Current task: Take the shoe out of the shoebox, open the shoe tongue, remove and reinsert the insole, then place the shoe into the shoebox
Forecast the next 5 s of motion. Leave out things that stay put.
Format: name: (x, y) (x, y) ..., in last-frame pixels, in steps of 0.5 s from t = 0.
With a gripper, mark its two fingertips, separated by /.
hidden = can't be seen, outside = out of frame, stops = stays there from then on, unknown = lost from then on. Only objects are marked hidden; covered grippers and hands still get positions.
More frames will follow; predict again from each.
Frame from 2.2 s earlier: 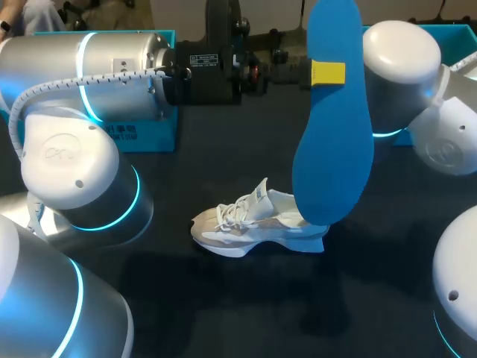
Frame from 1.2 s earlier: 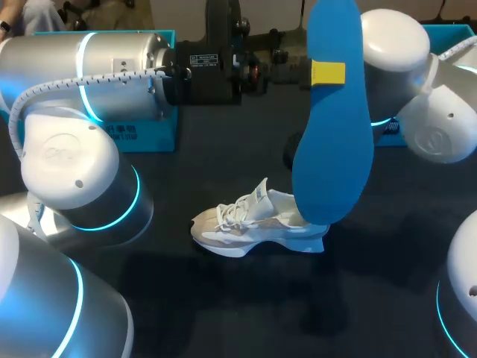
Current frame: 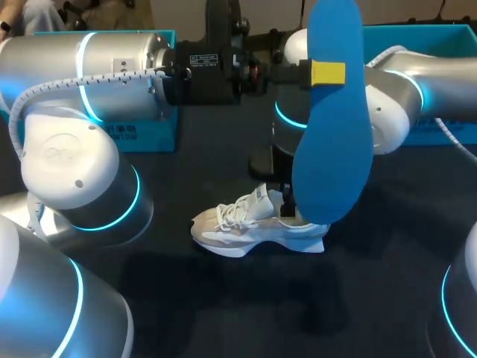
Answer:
white and beige sneaker: (262, 223) (262, 225) (261, 212) (265, 205) (262, 204) (268, 207) (268, 213) (268, 219) (268, 225) stops
robot's right gripper: (285, 218)/(284, 195) (286, 209)/(286, 208) (290, 205)/(291, 204) (294, 208)/(295, 207) (290, 208)/(291, 207) (291, 216)/(292, 216) (290, 228)/(292, 228) (289, 241)/(290, 241) (278, 239)/(293, 242) (278, 225)/(312, 231) (278, 208)/(311, 219)

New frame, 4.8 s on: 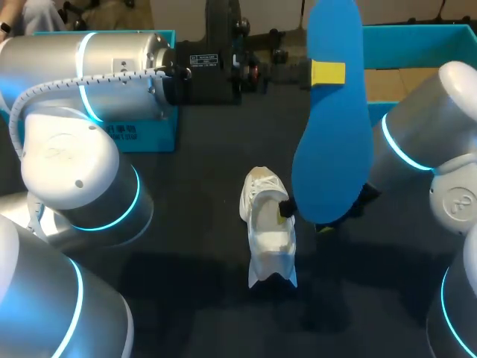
blue and black insole: (334, 116) (334, 116) (334, 116) (334, 116) (334, 116) (334, 116) (334, 116) (321, 112) (286, 108) (285, 107) (279, 107)
robot's left gripper: (345, 73)/(345, 73) (345, 73)/(345, 73) (345, 73)/(345, 73) (345, 73)/(345, 73) (345, 73)/(345, 73) (345, 73)/(345, 73) (345, 75)/(346, 75) (332, 95)/(332, 96) (294, 101)/(294, 104) (290, 105)/(289, 108) (285, 109)/(285, 112)
robot's right gripper: (279, 222)/(314, 229) (285, 196)/(312, 213) (303, 170)/(315, 196) (320, 162)/(325, 189) (323, 163)/(328, 191) (328, 149)/(327, 177) (329, 126)/(329, 156) stops

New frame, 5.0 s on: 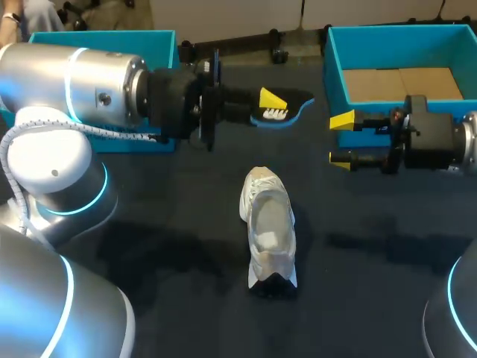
blue and black insole: (279, 107) (264, 123) (260, 131) (259, 136) (271, 133) (282, 128) (285, 124) (291, 130) (295, 142) (294, 149) (291, 151)
robot's left gripper: (285, 109)/(285, 112) (266, 128)/(265, 130) (253, 148)/(253, 150) (262, 151)/(262, 153) (278, 146)/(278, 147) (288, 141)/(288, 142) (292, 141)/(292, 149) (275, 132)/(265, 164) (261, 106)/(239, 144) (271, 96)/(238, 130) (281, 99)/(241, 129)
robot's right gripper: (330, 127)/(330, 156) (333, 115)/(333, 147) (324, 108)/(323, 142) (305, 106)/(306, 132) (291, 104)/(292, 123) (287, 110)/(288, 121) (288, 117)/(288, 119) (295, 122)/(296, 124) (298, 135)/(298, 137) (296, 145)/(296, 147) (294, 143)/(294, 144)

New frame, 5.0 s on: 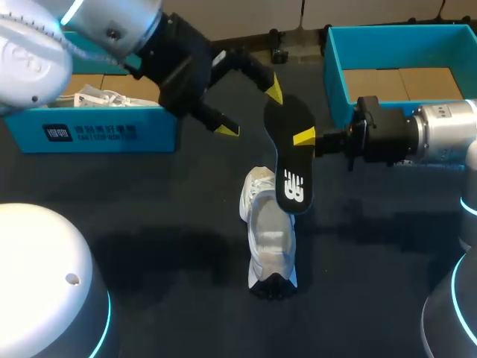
robot's left gripper: (281, 99)/(241, 129) (296, 81)/(247, 107) (309, 79)/(256, 97) (331, 82)/(275, 91) (338, 84)/(282, 89) (337, 83)/(280, 89) (324, 78)/(269, 93) (299, 90)/(247, 110) (275, 105)/(229, 130) (268, 104)/(232, 135) (257, 115)/(228, 146)
robot's right gripper: (294, 143)/(294, 144) (291, 143)/(291, 145) (290, 143)/(290, 144) (288, 144)/(288, 145) (287, 144)/(288, 145) (289, 143)/(289, 144) (294, 142)/(294, 144) (297, 138)/(297, 139) (302, 139)/(303, 141) stops

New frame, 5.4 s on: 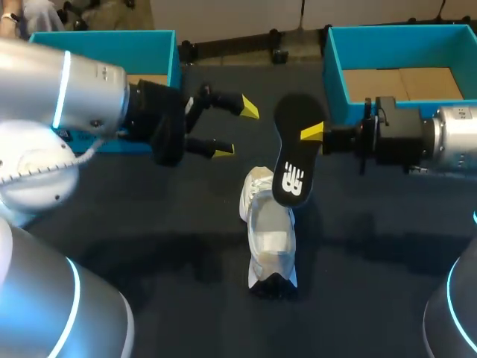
blue and black insole: (297, 148) (288, 153) (280, 154) (278, 155) (278, 156) (278, 157) (277, 158) (274, 159) (268, 159) (264, 155) (259, 151)
robot's left gripper: (256, 115)/(234, 148) (264, 117)/(251, 151) (274, 119)/(264, 151) (284, 122)/(278, 141) (283, 126)/(280, 139) (285, 131)/(283, 137) (286, 135)/(285, 138) (285, 138)/(285, 140) (280, 142)/(279, 145) stops
robot's right gripper: (301, 138)/(301, 139) (290, 144)/(291, 146) (285, 144)/(285, 146) (282, 145)/(282, 146) (281, 146)/(281, 147) (281, 146)/(281, 148) (281, 147)/(281, 148) (292, 135)/(293, 156) (320, 129)/(327, 157) (333, 135)/(343, 151) (333, 132)/(343, 148)

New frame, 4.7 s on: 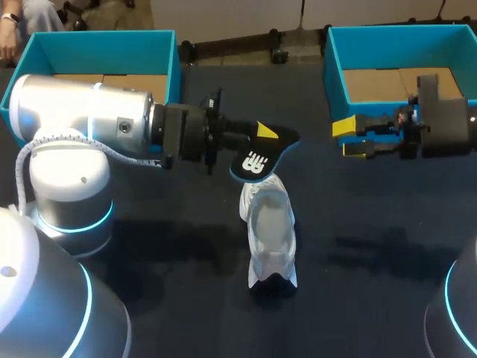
blue and black insole: (263, 153) (256, 150) (244, 142) (232, 135) (227, 138) (224, 152) (223, 166) (225, 171) (228, 180) (234, 196) (240, 213)
robot's left gripper: (277, 138)/(276, 141) (273, 139)/(272, 142) (253, 134)/(253, 138) (248, 134)/(248, 138) (244, 140)/(244, 143) (241, 157)/(241, 161) (240, 178)/(240, 182) (241, 179)/(241, 182) (243, 184)/(243, 188) (251, 205)/(251, 208) (255, 217)/(255, 220)
robot's right gripper: (333, 132)/(343, 149) (339, 141)/(347, 147) (349, 170)/(357, 158) (344, 182)/(352, 162) (341, 191)/(349, 165) (317, 229)/(325, 192) (303, 250)/(311, 211) (293, 251)/(302, 213) (294, 251)/(302, 212) (314, 248)/(317, 205) (320, 246)/(320, 203)

